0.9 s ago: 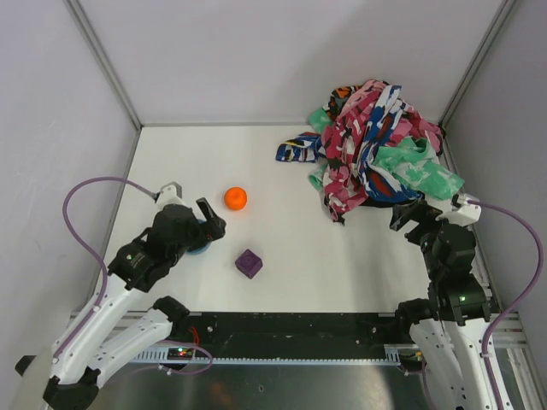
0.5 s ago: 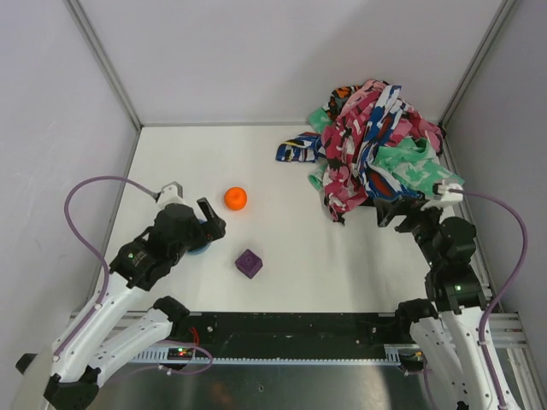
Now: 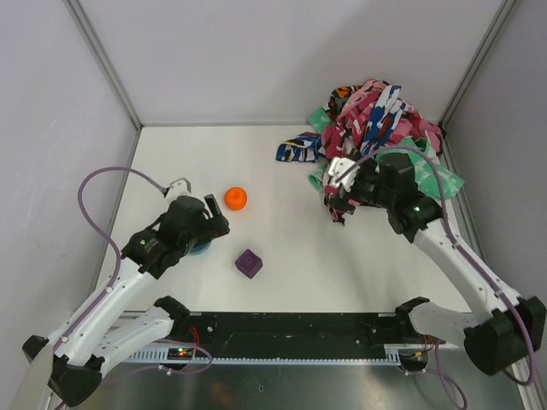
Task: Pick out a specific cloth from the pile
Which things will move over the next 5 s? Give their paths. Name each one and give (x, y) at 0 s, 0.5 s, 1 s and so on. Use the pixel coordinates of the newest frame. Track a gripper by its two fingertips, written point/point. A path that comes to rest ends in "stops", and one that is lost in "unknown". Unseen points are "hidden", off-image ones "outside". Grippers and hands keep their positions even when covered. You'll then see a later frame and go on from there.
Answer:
black cloth: (368, 190) (368, 190) (368, 190) (364, 190) (335, 195) (334, 196) (338, 197) (324, 180) (246, 84) (186, 124) (180, 161)
pink camouflage cloth: (366, 143) (366, 143) (368, 142) (363, 139) (347, 109) (362, 105) (369, 105) (372, 106) (378, 113) (374, 117) (370, 113)
blue patterned cloth: (366, 149) (366, 149) (366, 149) (362, 147) (331, 138) (333, 137) (335, 138) (336, 140) (343, 153) (349, 154) (349, 154)
green and white cloth: (402, 164) (402, 164) (400, 161) (396, 159) (365, 159) (367, 162) (371, 165) (371, 170) (369, 181) stops
left gripper: (209, 196)/(226, 222) (217, 193)/(230, 222) (222, 188)/(233, 219) (224, 184)/(235, 215) (242, 174)/(251, 206) (321, 174)/(323, 203) (351, 185)/(347, 206) (327, 171)/(322, 181) (228, 83)/(230, 91) (184, 99)/(185, 106) (197, 145)/(190, 158)
right gripper: (332, 202)/(346, 210) (332, 197)/(347, 202) (341, 169)/(350, 174) (342, 145)/(348, 151) (361, 99)/(365, 105) (380, 98)/(382, 105) (389, 103)/(392, 111) (395, 107)/(397, 117) (400, 108)/(401, 130) (398, 113)/(414, 122) (387, 171)/(405, 182)

